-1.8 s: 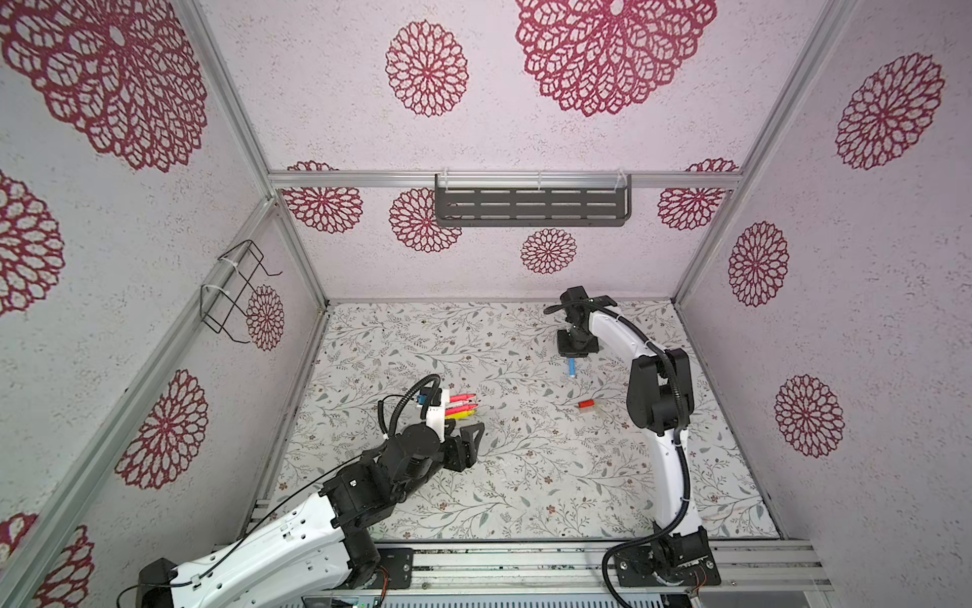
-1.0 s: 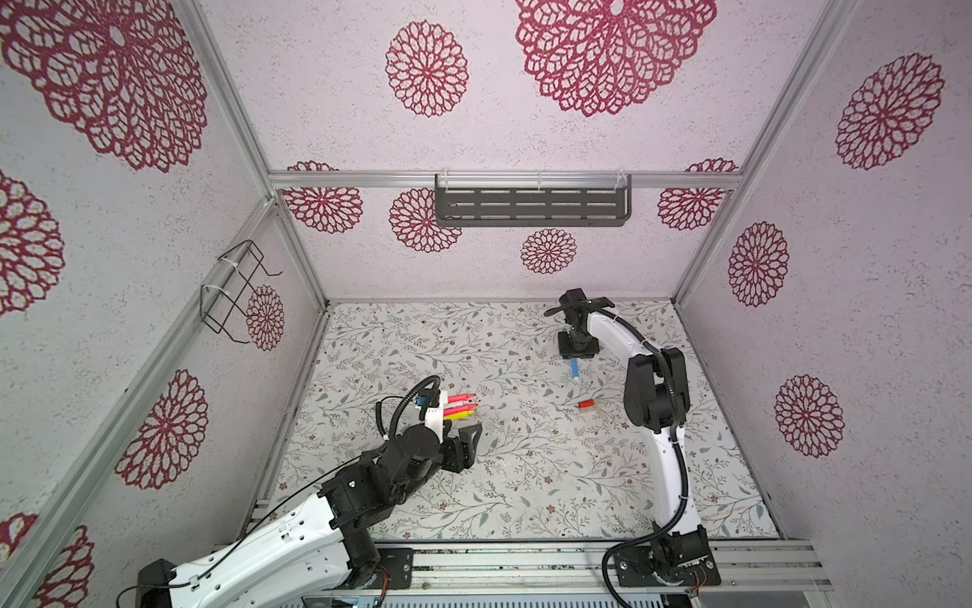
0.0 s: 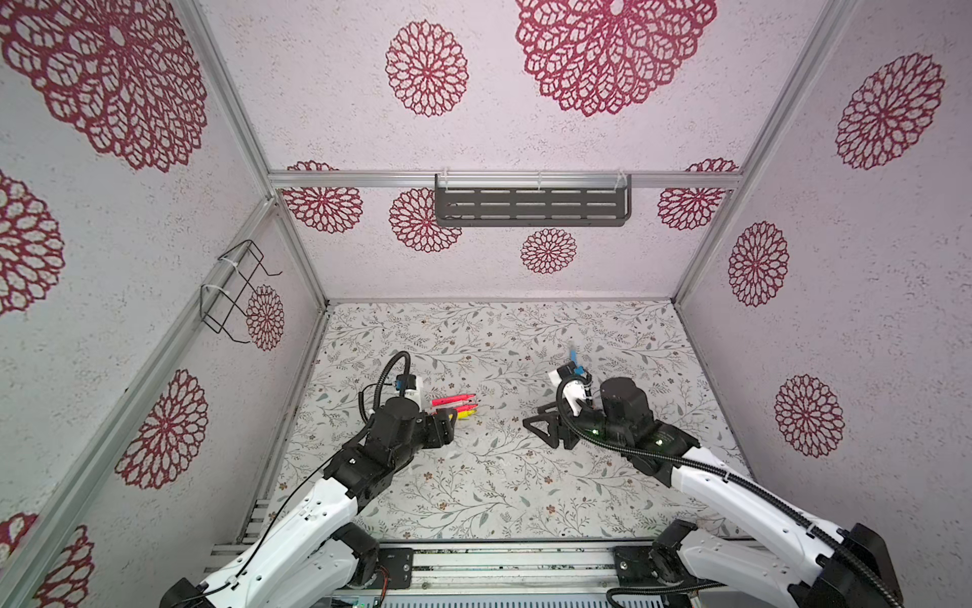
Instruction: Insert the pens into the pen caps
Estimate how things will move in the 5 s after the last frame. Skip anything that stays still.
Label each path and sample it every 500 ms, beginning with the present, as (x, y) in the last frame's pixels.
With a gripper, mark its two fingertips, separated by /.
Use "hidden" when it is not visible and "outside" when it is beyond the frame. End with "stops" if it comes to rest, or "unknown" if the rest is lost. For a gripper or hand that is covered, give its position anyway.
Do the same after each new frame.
yellow highlighter pen: (454, 418) (454, 418) (454, 418) (454, 418) (454, 418) (462, 418) (475, 424) (489, 429) (503, 435) (530, 426) (538, 424)
robot's left gripper: (429, 416)/(456, 413) (437, 403)/(460, 401) (430, 412)/(453, 411) (435, 414)/(455, 414) (437, 419)/(456, 419) (450, 422)/(469, 424) (457, 431)/(475, 435) (456, 447)/(465, 449) (487, 455)/(492, 457) (520, 447)/(525, 450) (528, 449)/(532, 452)
robot's right gripper: (524, 423)/(537, 411) (533, 442)/(548, 433) (531, 449)/(548, 438) (529, 450)/(546, 439) (530, 450)/(547, 440) (530, 449)/(547, 439) (531, 448)/(548, 438) (532, 451)/(548, 441) (534, 447)/(551, 439) (527, 439)/(541, 434) (525, 431)/(536, 429)

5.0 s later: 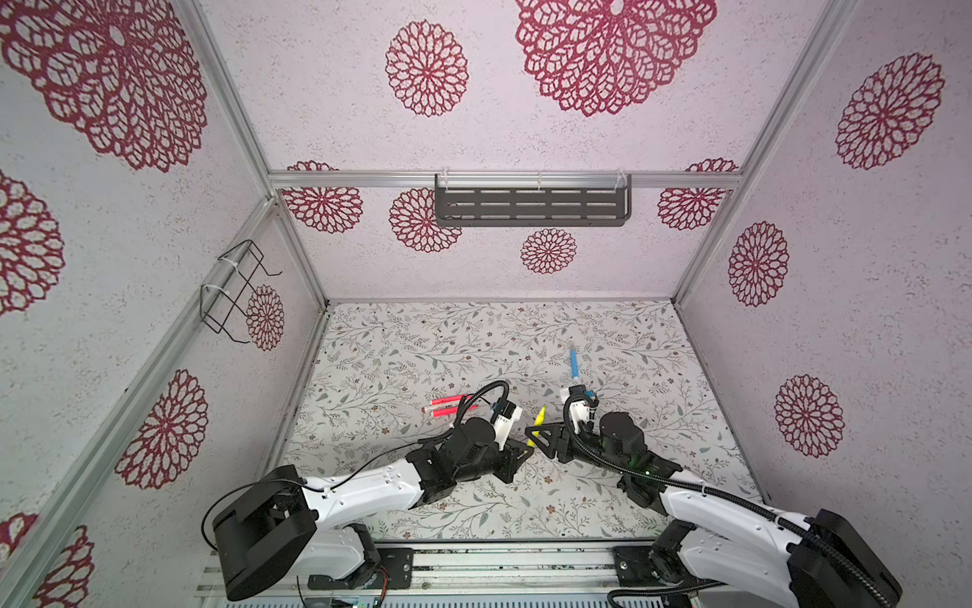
yellow highlighter pen: (538, 424) (534, 423) (530, 421) (525, 423) (524, 421) (524, 424) (524, 424) (517, 427) (507, 432) stops
robot's left gripper: (528, 449)/(532, 452) (524, 445)/(538, 453) (525, 442)/(540, 450) (526, 442)/(531, 445) (525, 443)/(530, 446) (526, 445)/(532, 447) (525, 443)/(530, 446) (519, 444)/(523, 447) (508, 449)/(513, 452) stops
robot's right gripper: (525, 431)/(536, 429) (527, 428)/(530, 427) (520, 427)/(523, 426) (515, 429)/(518, 428) (517, 427)/(523, 425) (513, 420)/(515, 420) (513, 420)/(515, 419) (521, 418)/(533, 416) (591, 412)/(606, 421) (600, 405)/(609, 408) (598, 408)/(609, 409)

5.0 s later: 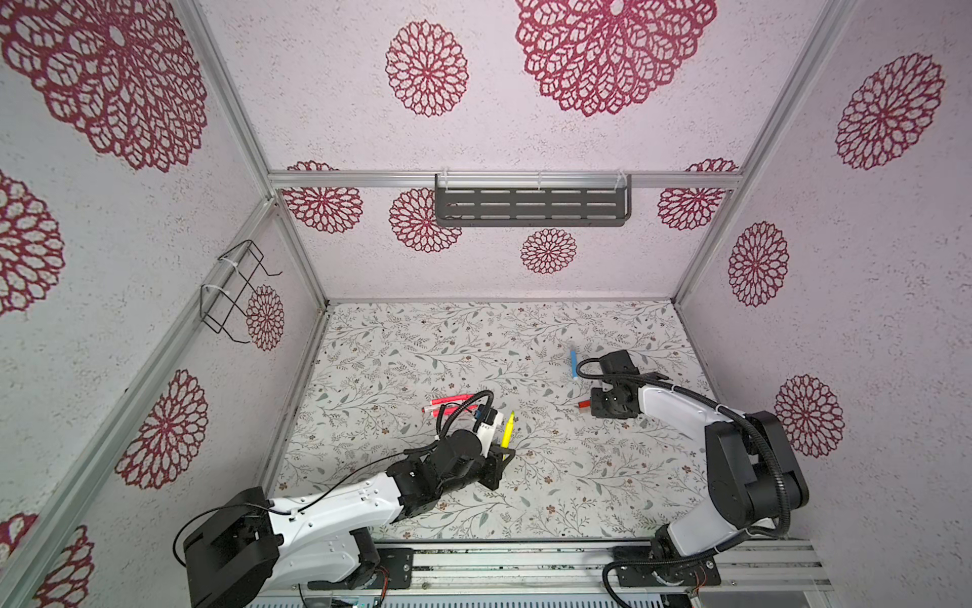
yellow highlighter pen: (507, 433) (503, 433) (500, 433) (496, 432) (487, 432) (477, 433) (469, 431) (467, 429) (465, 429) (461, 431) (458, 432)
robot's left gripper: (508, 451)/(513, 454) (504, 452)/(509, 454) (503, 450)/(508, 453) (499, 447)/(505, 449) (491, 448)/(496, 450) (485, 447)/(490, 450) (474, 446)/(479, 448) (472, 445)/(478, 446) stops
robot's right gripper: (598, 408)/(610, 409) (595, 407)/(605, 407) (596, 408)/(602, 408) (560, 424)/(565, 423) (539, 427)/(543, 424) (529, 426)/(542, 420) (527, 438)/(542, 433) (522, 444)/(537, 441) (528, 437)/(544, 435) (523, 424)/(544, 422) (522, 418)/(542, 417)

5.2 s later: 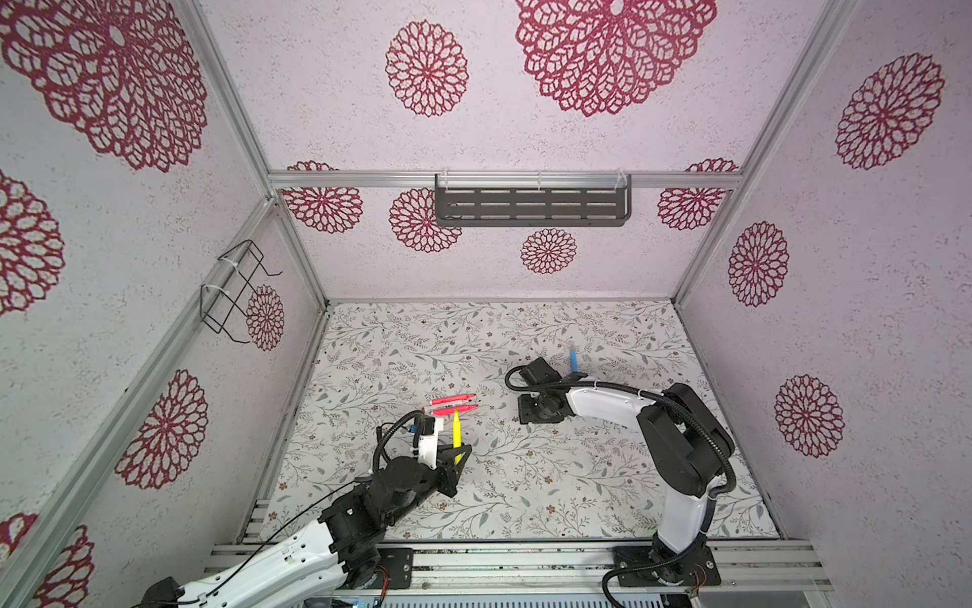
yellow highlighter pen: (457, 432) (455, 432) (453, 432) (455, 432) (463, 432) (484, 428) (501, 424) stops
clear pen cap: hidden hidden hidden hidden hidden hidden (505, 377) (502, 379) (501, 384) (496, 391) (493, 396)
robot's left gripper: (465, 446)/(470, 448) (462, 445)/(467, 447) (461, 446)/(466, 448) (462, 448)/(467, 449) (470, 448)/(475, 450) (499, 442)/(504, 444) (509, 440)/(513, 442) (510, 438)/(515, 440) (508, 438)/(513, 440) stops
robot's right gripper: (521, 415)/(541, 415) (510, 406)/(528, 407) (512, 405)/(526, 406) (521, 407)/(526, 407) (519, 403)/(524, 402) (511, 384)/(515, 383) (506, 374)/(508, 373) (503, 377)/(505, 376) (501, 383)/(503, 382) (495, 389)/(497, 388) (490, 395)/(492, 394)

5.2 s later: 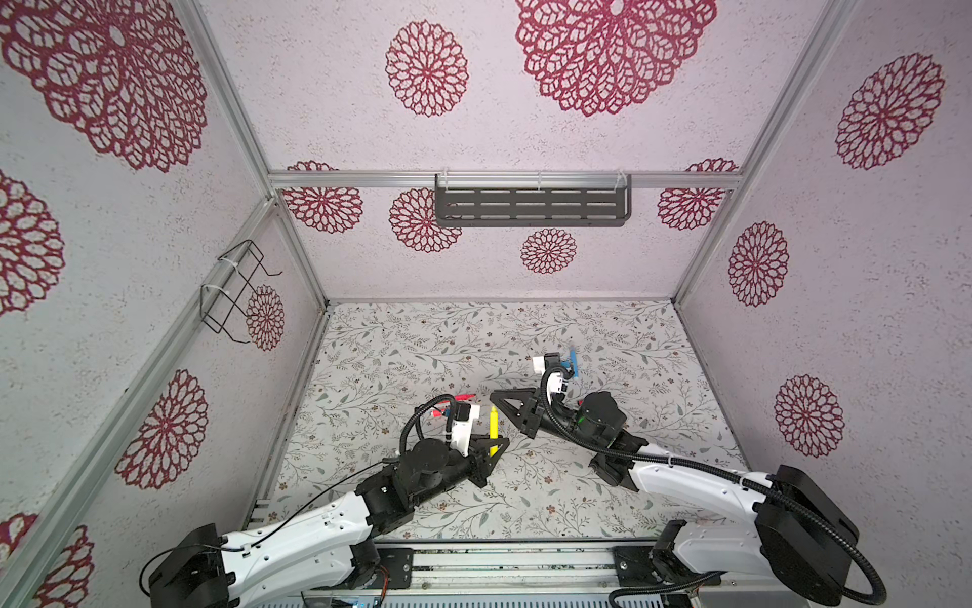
yellow highlighter pen: (494, 427) (498, 423) (502, 425) (504, 428) (504, 430) (503, 433) (497, 433) (494, 418) (494, 409) (498, 410) (507, 409)
robot's left gripper: (503, 438)/(508, 441) (508, 434)/(513, 437) (513, 435)/(518, 438) (515, 436)/(519, 439) (511, 440)/(515, 443) (511, 441)/(515, 444) (509, 444)/(512, 446) (508, 447)/(511, 450) (511, 417)/(516, 420) (512, 421)/(516, 423) (503, 419)/(518, 425)
robot's right gripper: (490, 398)/(492, 396) (498, 420)/(504, 409) (502, 387)/(511, 378) (497, 390)/(502, 386) (497, 399)/(500, 397) (497, 402)/(501, 400) (486, 407)/(490, 405) (491, 408)/(495, 406) (497, 418)/(510, 408) (493, 405)/(501, 401) (501, 406)/(505, 405)

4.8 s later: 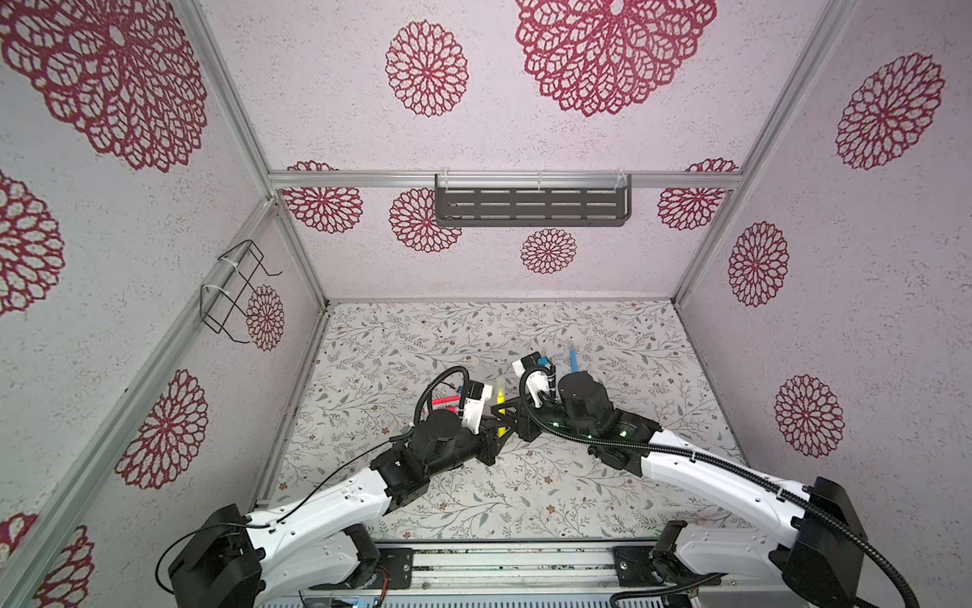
yellow highlighter pen: (501, 410) (523, 398) (546, 382) (562, 368) (564, 366) (563, 366) (566, 366) stops
clear pen cap: (500, 383) hidden hidden hidden hidden hidden hidden hidden hidden hidden (571, 351)
robot's left gripper: (511, 422)/(516, 425) (481, 420)/(499, 424) (456, 432)/(477, 433) (449, 433)/(470, 434) (450, 433)/(471, 433) (451, 431)/(472, 432) (449, 432)/(471, 432) stops
robot's right gripper: (493, 409)/(497, 406) (537, 391)/(542, 391) (542, 369)/(548, 369) (559, 357)/(564, 356) (561, 362)/(573, 360) (538, 352)/(550, 350) (542, 361)/(554, 360) (550, 359)/(563, 359) (555, 358)/(569, 359) (556, 355)/(570, 356) (537, 339)/(552, 339)

